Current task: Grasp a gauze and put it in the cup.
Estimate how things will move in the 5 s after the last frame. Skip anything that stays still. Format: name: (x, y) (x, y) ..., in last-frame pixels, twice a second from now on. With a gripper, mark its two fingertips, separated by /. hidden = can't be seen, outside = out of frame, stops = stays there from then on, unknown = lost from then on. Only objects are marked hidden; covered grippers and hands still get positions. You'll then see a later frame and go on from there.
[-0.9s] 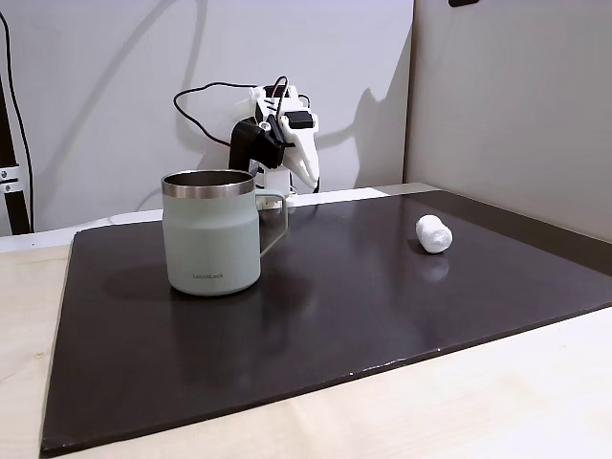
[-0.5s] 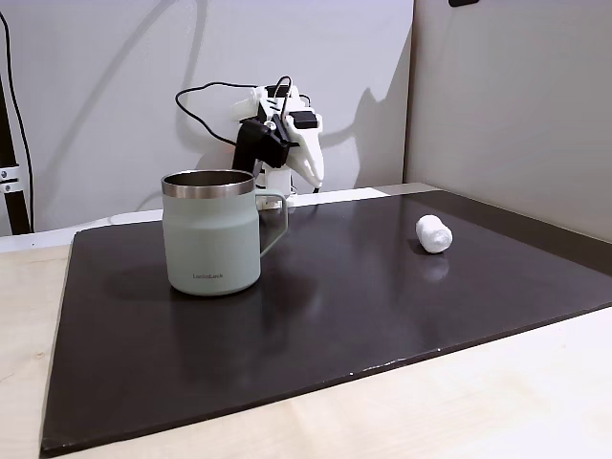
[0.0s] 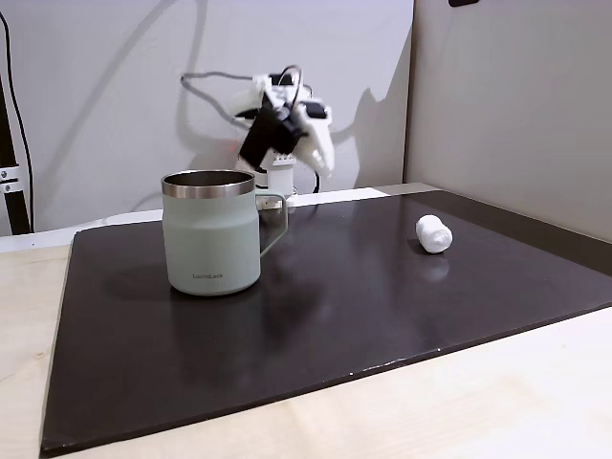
white gauze roll: (433, 233) (433, 233) (433, 233) (433, 233) (427, 233) (418, 229) (403, 89) (220, 64) hidden hidden hidden
white robot gripper: (326, 177)/(331, 172) (354, 166)/(383, 157) (379, 166)/(429, 156) (393, 209)/(444, 207) (403, 236)/(445, 237) (404, 235)/(432, 234) (390, 97)/(422, 89) (214, 74)/(229, 68) (209, 112)/(230, 104) (204, 149)/(230, 140) (201, 172)/(230, 162)

